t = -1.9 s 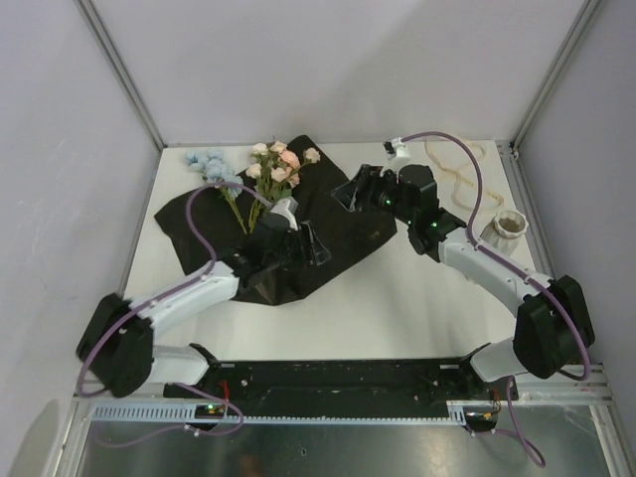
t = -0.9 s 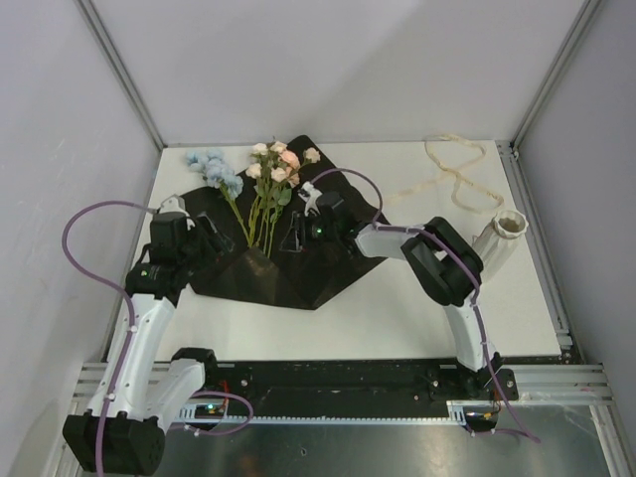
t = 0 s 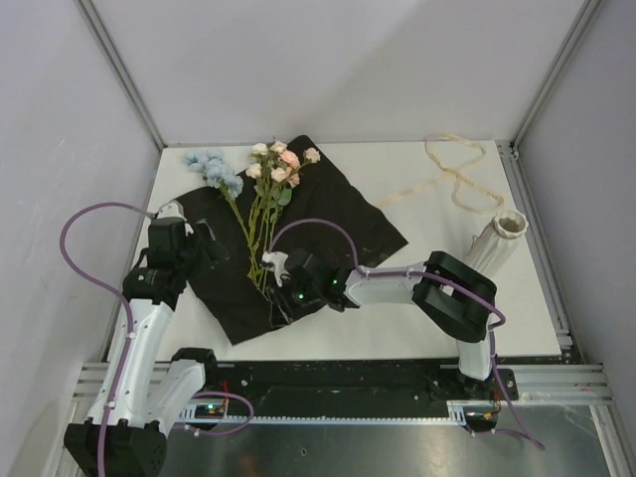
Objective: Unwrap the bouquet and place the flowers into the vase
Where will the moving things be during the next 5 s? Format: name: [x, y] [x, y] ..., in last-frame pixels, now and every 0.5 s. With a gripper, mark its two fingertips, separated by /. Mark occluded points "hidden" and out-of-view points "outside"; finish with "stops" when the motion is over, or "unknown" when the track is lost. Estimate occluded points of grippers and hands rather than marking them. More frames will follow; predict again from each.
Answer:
blue flower stem: [226, 199] [226, 199] [226, 199] [226, 199] [226, 199] [226, 199] [216, 184] [240, 168] [265, 165] [278, 174] [291, 182]
robot's left gripper: [197, 264]/[223, 251] [202, 266]/[227, 253] [198, 252]/[220, 237] [208, 215]/[225, 201] [220, 211]/[234, 200] [230, 210]/[240, 201] [227, 193]/[227, 193] [223, 174]/[223, 174] [287, 218]/[287, 218] [292, 231]/[292, 231] [292, 228]/[292, 228]
robot's right gripper: [271, 322]/[275, 318] [281, 324]/[285, 321] [286, 317]/[300, 306] [291, 294]/[318, 273] [303, 293]/[330, 271] [307, 291]/[334, 270] [309, 285]/[337, 266] [324, 241]/[352, 235] [310, 223]/[332, 217] [281, 220]/[294, 216] [288, 210]/[288, 210]

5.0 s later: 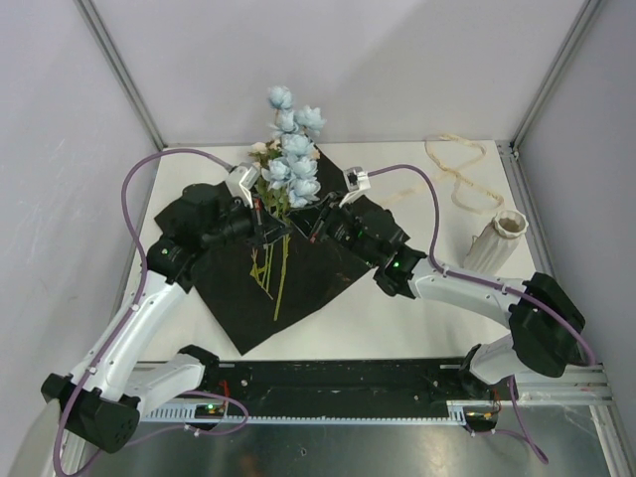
blue flower stem: [292, 183] [290, 186] [421, 139] [554, 92] [583, 104] [572, 114] [559, 134] [547, 154] [543, 159] stops
robot's left gripper: [292, 228]/[292, 228] [293, 231]/[293, 231] [276, 225]/[301, 236] [262, 221]/[291, 229] [254, 220]/[285, 226] [251, 222]/[283, 227] [249, 224]/[281, 228] [248, 225]/[281, 229] [243, 237]/[276, 236] [245, 244]/[269, 239] [260, 219]/[272, 217]
robot's right gripper: [288, 210]/[288, 209] [284, 206]/[285, 206] [329, 182]/[329, 182] [513, 128]/[513, 128] [572, 124]/[572, 124] [541, 152]/[541, 152] [522, 189]/[537, 196] [509, 192]/[545, 209] [480, 181]/[516, 195] [401, 212]/[436, 207] [391, 215]/[424, 207]

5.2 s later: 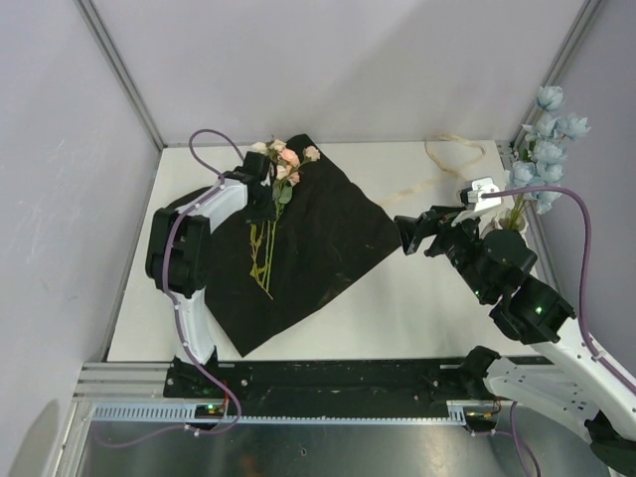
single peach rose: [262, 212] [262, 212] [261, 201] [269, 193] [300, 218] [304, 224] [312, 218] [392, 178] [518, 141] [542, 131] [530, 136]
robot's left gripper: [262, 223]/[272, 221] [265, 222]/[265, 222] [262, 205]/[262, 205] [271, 202]/[271, 202] [300, 237]/[300, 237] [303, 245]/[303, 245] [304, 247]/[307, 248] [285, 236]/[309, 248] [273, 229]/[300, 238] stops
robot's right gripper: [397, 216]/[431, 207] [398, 217]/[432, 208] [393, 217]/[426, 207] [365, 212]/[392, 209] [327, 218]/[341, 216] [301, 223]/[310, 223] [301, 221]/[301, 221] [382, 181]/[382, 181] [512, 145]/[512, 145] [537, 142]/[537, 142] [523, 149]/[523, 149]

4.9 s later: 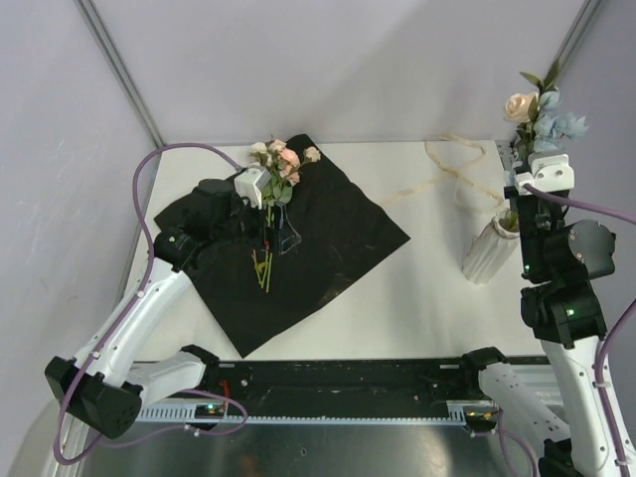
single peach rose: [529, 134] [536, 151] [543, 168] [549, 184] stops
three-bloom peach rose stem: [279, 199] [279, 199] [279, 199] [279, 199] [279, 199] [279, 199] [279, 199] [279, 199] [279, 199] [263, 173] [281, 166]
robot's left gripper: [271, 228]/[299, 237] [269, 228]/[298, 237] [264, 226]/[294, 234] [248, 223]/[280, 227] [240, 235]/[271, 234] [245, 233]/[260, 229] [245, 224]/[256, 221] [247, 221]/[258, 219] [257, 226]/[260, 225] [252, 203]/[252, 203] [254, 196]/[254, 196]
robot's right gripper: [527, 147]/[527, 147] [500, 172]/[500, 172] [514, 189]/[519, 189] [522, 191]/[553, 201] [512, 183]/[549, 192] [452, 201]/[482, 198] [447, 209]/[476, 203] [448, 209]/[477, 203] [452, 210]/[483, 203] [449, 209]/[478, 203] [412, 215]/[436, 206]

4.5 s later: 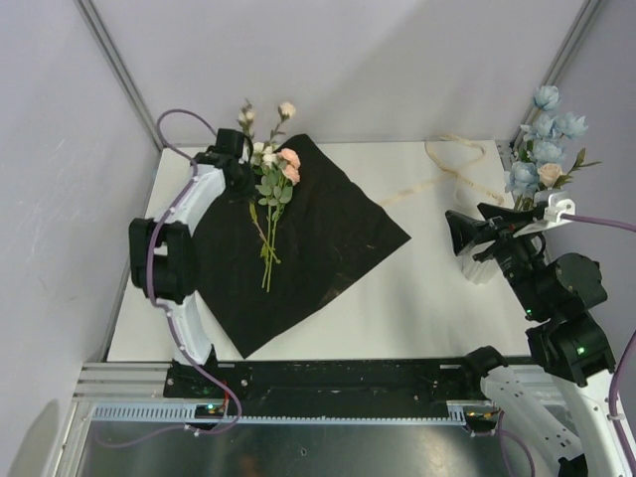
three-bloom peach rose stem: [261, 171] [282, 166] [310, 193] [320, 196] [329, 200] [390, 179] [454, 167] [488, 162] [515, 153] [507, 147] [503, 155]
robot's left gripper: [252, 201]/[252, 201] [255, 196]/[255, 196] [285, 234]/[285, 234] [295, 238]/[295, 238] [303, 245]/[303, 245] [286, 235]/[310, 251] [271, 227]/[300, 240] [267, 225]/[297, 238] stops
robot's right gripper: [448, 209]/[477, 203] [408, 215]/[432, 207] [327, 229]/[347, 218] [306, 214]/[325, 208] [298, 213]/[310, 210] [333, 194]/[333, 194] [455, 163]/[455, 163] [520, 147]/[520, 147] [532, 138]/[532, 138] [532, 139]/[532, 139] [515, 164]/[515, 164]

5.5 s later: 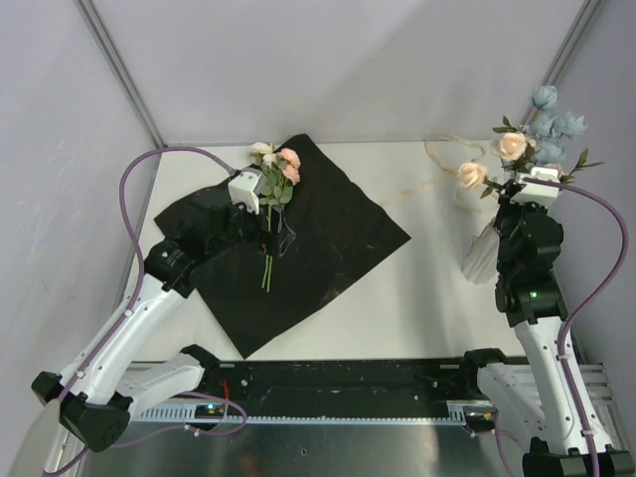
three-bloom peach rose stem: [500, 175] [494, 179] [483, 176] [482, 170] stops
robot's left gripper: [261, 223]/[293, 233] [259, 223]/[291, 234] [259, 224]/[292, 234] [254, 222]/[288, 230] [241, 219]/[267, 221] [255, 217]/[267, 216] [266, 226]/[274, 225] [270, 224]/[271, 224] [265, 224]/[271, 223] [262, 221]/[271, 221] [260, 216]/[267, 215]
robot's right gripper: [514, 190]/[522, 191] [513, 191]/[543, 201] [494, 219]/[526, 229] [476, 231]/[509, 240] [436, 229]/[459, 225] [392, 245]/[412, 232] [397, 244]/[417, 229] stops

